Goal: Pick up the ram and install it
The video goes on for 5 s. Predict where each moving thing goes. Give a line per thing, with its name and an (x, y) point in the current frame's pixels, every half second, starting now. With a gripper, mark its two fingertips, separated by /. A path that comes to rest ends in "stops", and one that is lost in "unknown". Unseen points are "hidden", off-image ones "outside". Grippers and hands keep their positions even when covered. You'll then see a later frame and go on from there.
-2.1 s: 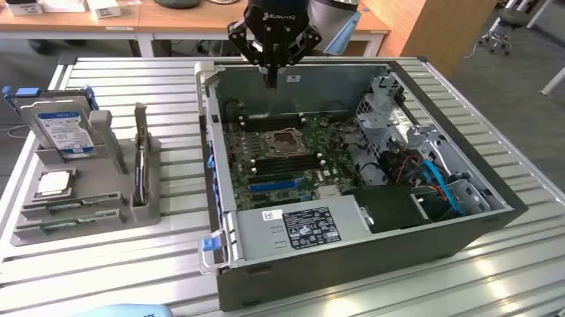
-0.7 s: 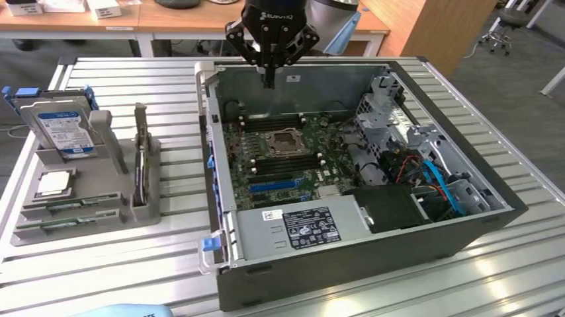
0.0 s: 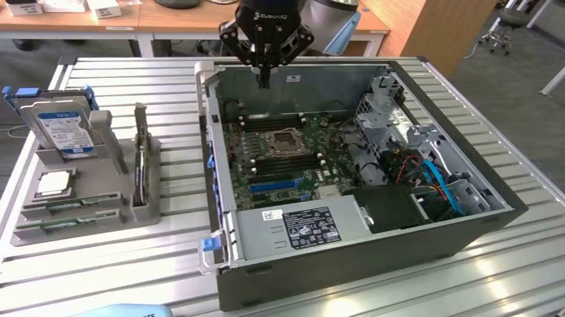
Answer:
black Robotiq gripper: (261, 88)/(267, 88) (256, 88)/(262, 88) (251, 88)/(256, 88) (245, 89)/(251, 89) (240, 89)/(246, 89) (234, 89)/(240, 89) (228, 90)/(234, 90) (222, 90)/(228, 90) (216, 91)/(222, 91) (208, 91)/(214, 91) (201, 92)/(206, 92)

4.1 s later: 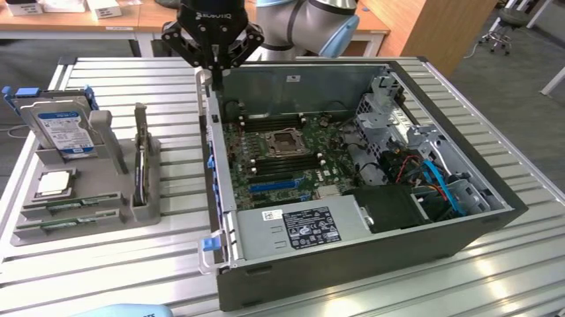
black Robotiq gripper: (215, 91)/(221, 91) (207, 91)/(213, 91) (199, 92)/(205, 92) (191, 92)/(197, 92) (185, 93)/(191, 93) (180, 93)/(186, 93) (176, 94)/(182, 94) (171, 95)/(177, 95) (165, 96)/(171, 96) (160, 96)/(166, 96) (154, 97)/(160, 97)

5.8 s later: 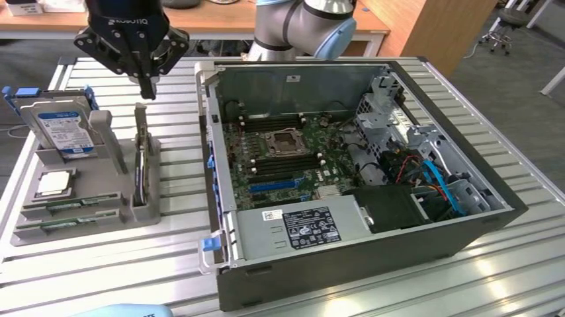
black Robotiq gripper: (146, 99)/(152, 99) (140, 99)/(146, 99) (134, 100)/(141, 100) (128, 100)/(135, 100) (122, 101)/(129, 101) (116, 101)/(123, 101) (109, 102)/(116, 102) (102, 102)/(109, 102) (94, 103)/(101, 103) (86, 104)/(93, 104) (79, 105)/(86, 105)

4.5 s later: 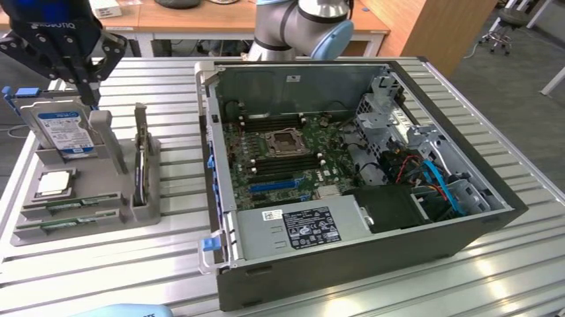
black Robotiq gripper: (86, 104)/(93, 104) (79, 105)/(86, 105) (72, 105)/(79, 105) (65, 107)/(72, 107) (58, 107)/(66, 107) (52, 107)/(59, 107) (49, 108)/(56, 108) (47, 108)/(54, 108) stops

